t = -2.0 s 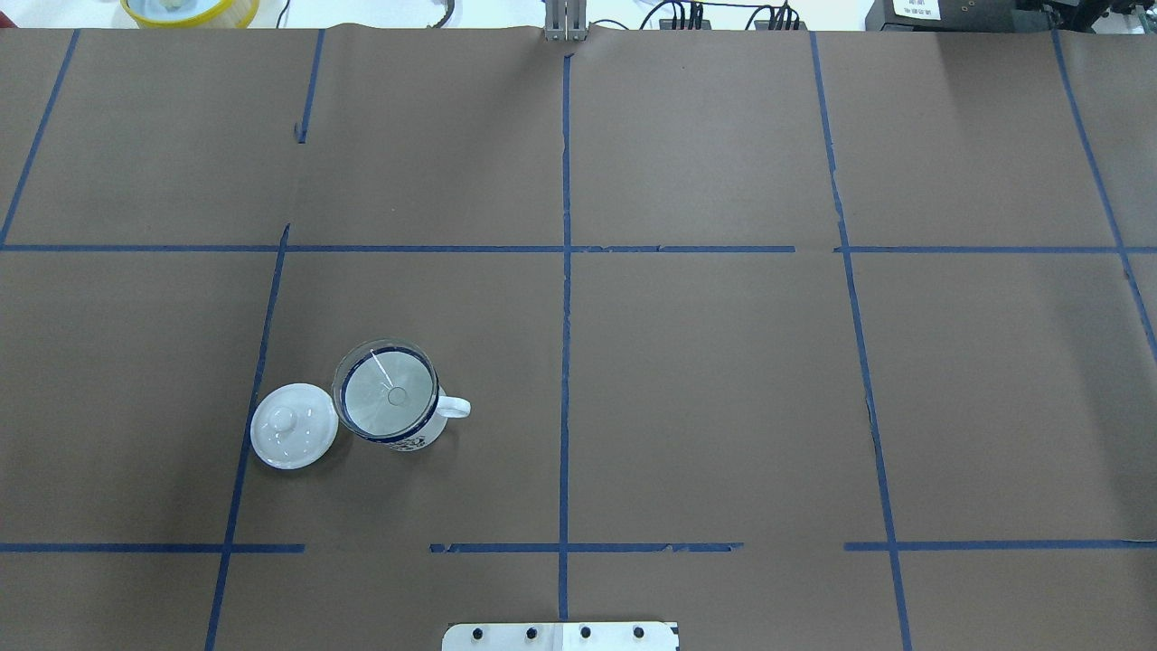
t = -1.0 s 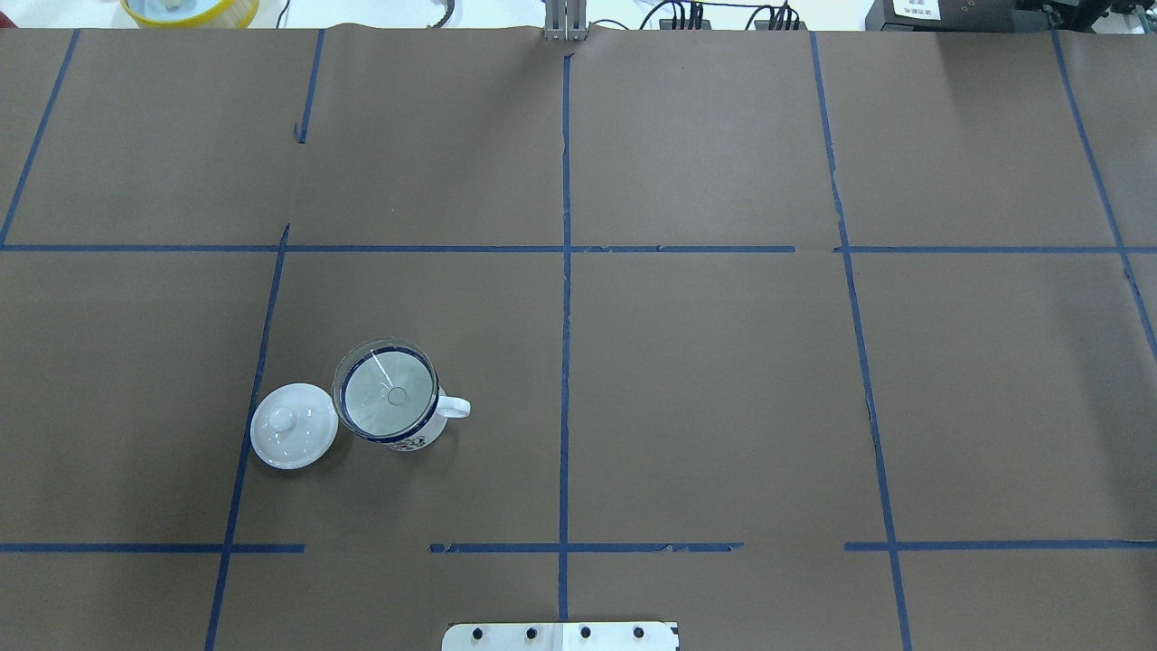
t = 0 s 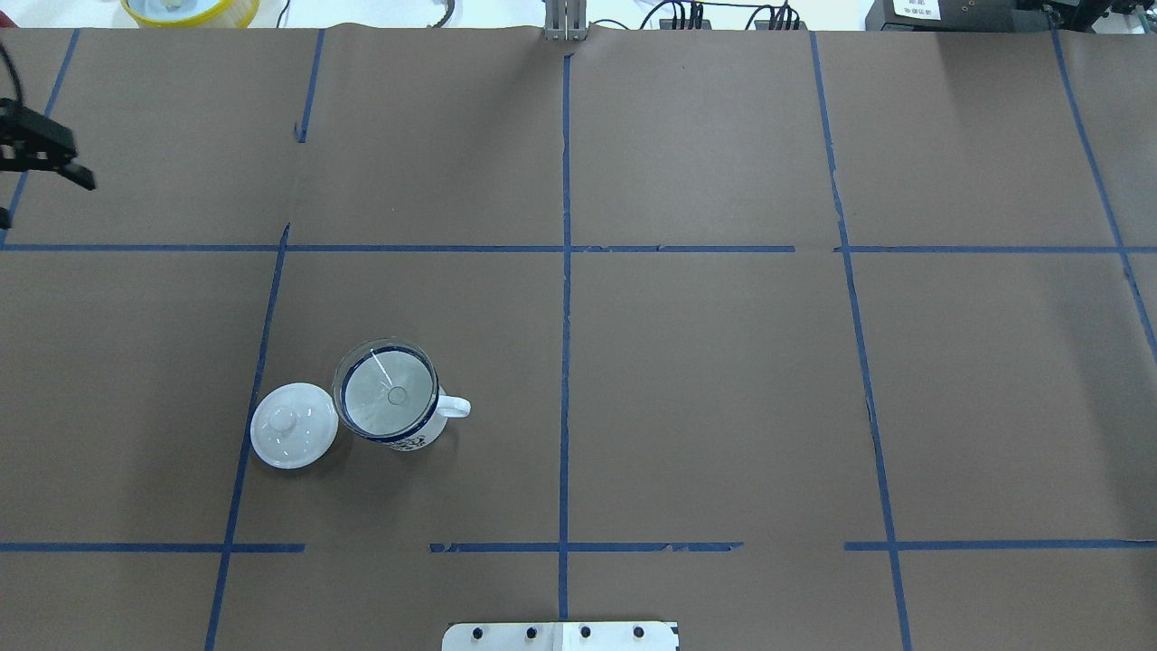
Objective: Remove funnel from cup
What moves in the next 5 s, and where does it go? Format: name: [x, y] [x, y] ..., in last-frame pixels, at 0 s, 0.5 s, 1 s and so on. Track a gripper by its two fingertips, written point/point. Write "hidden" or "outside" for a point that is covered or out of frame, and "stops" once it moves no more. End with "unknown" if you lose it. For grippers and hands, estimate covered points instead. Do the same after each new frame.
clear glass funnel: [385, 391] [385, 391] [385, 391] [385, 391] [385, 391] [384, 391] [378, 371] [369, 294] [361, 217] [364, 162] [377, 157]
robot's left gripper: [43, 225]/[120, 187] [252, 285]/[324, 237] [349, 333]/[412, 285] [372, 352]/[426, 308] [386, 368]/[432, 328] [412, 362]/[423, 352] [409, 363]/[413, 359] [395, 322]/[399, 318] [378, 175]/[381, 171] [393, 105]/[396, 101] [391, 122]/[393, 118]

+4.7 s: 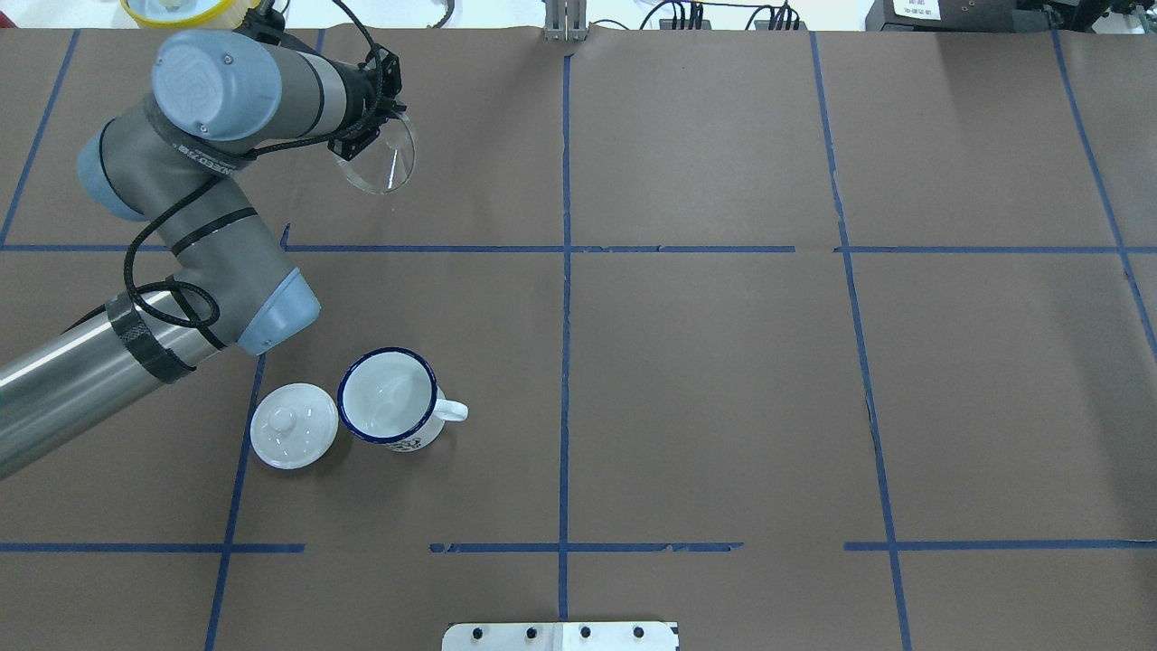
clear glass funnel: [374, 154] [379, 161] [384, 167] [389, 169] [390, 172] stops
robot's left gripper: [396, 111]/[398, 108] [390, 124]/[392, 121] [400, 131]/[402, 127] [402, 130]/[404, 127] [397, 138]/[398, 135] [393, 144]/[395, 138] [382, 163]/[398, 121] [338, 201]/[367, 153] [265, 273]/[314, 232] [269, 373]/[326, 337] [269, 413]/[330, 384]

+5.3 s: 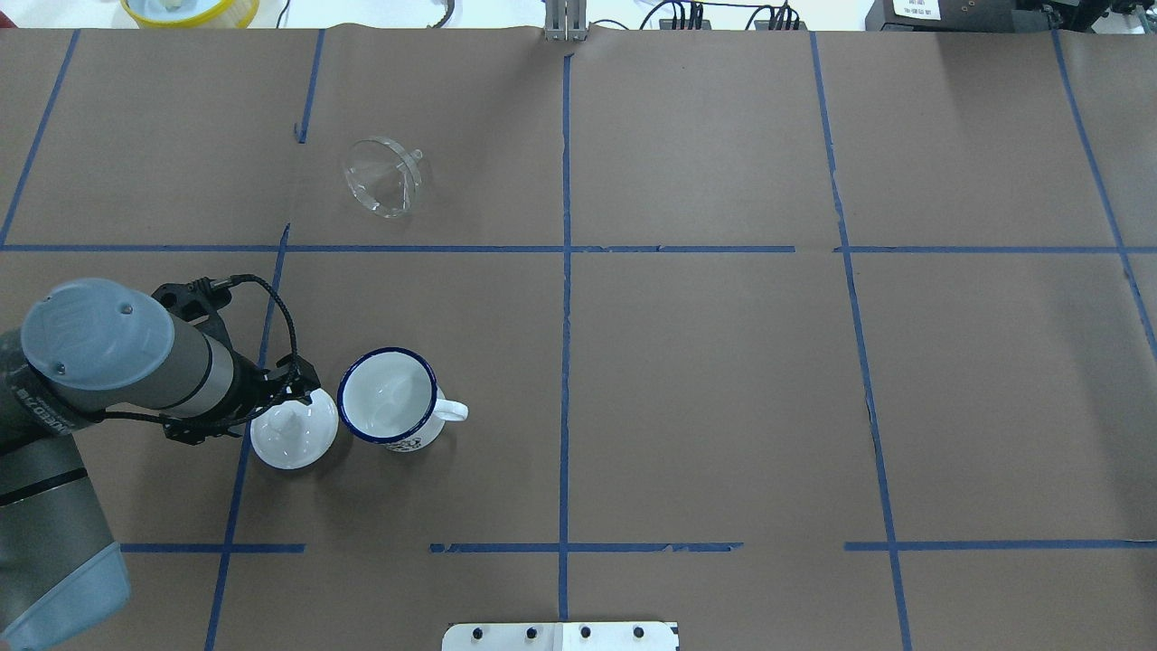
white round lid: [293, 427] [293, 427] [293, 427] [294, 421] [276, 397] [297, 382] [336, 381] [371, 380] [375, 385] [380, 390] [383, 394]
robot's left gripper: [239, 428]/[303, 400] [249, 429]/[311, 401] [261, 429]/[314, 404] [274, 421]/[300, 408] [244, 406]/[273, 390] [287, 357]/[317, 340] [326, 367]/[355, 350] [349, 375]/[377, 358] [357, 375]/[385, 359] [358, 380]/[386, 364] [362, 391]/[389, 375]

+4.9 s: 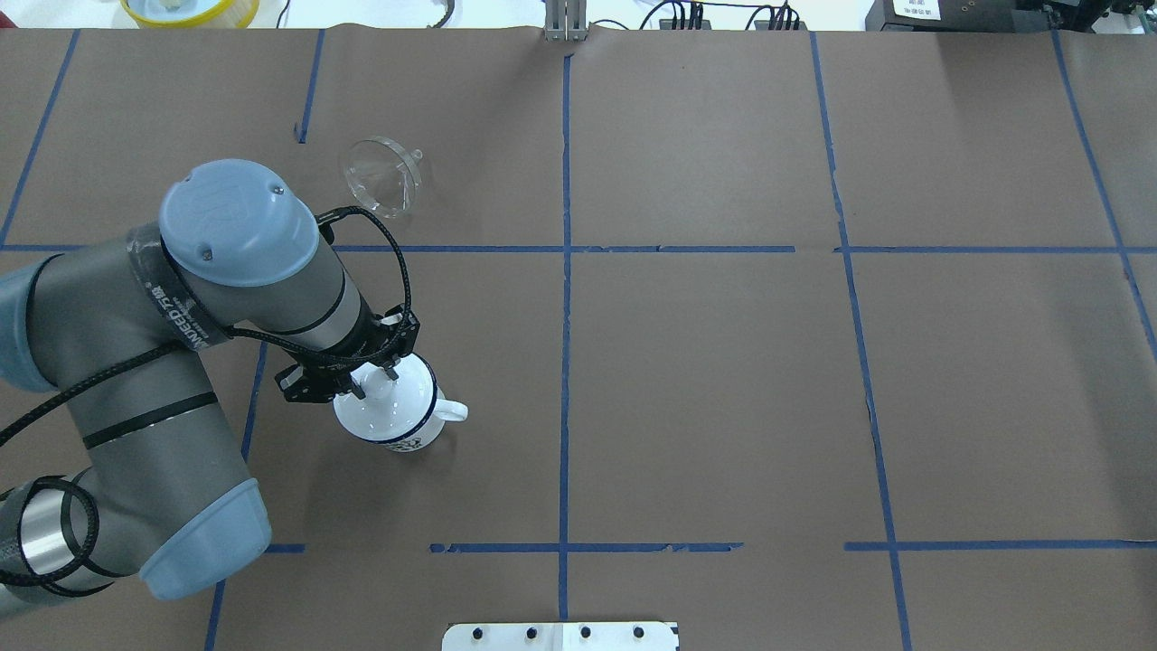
robot's left gripper: [361, 390]/[389, 374] [362, 392]/[390, 376] [360, 391]/[388, 375] [361, 390]/[389, 375] [355, 392]/[393, 371] [300, 351]/[361, 329] [19, 232]/[101, 230] outside outside outside outside

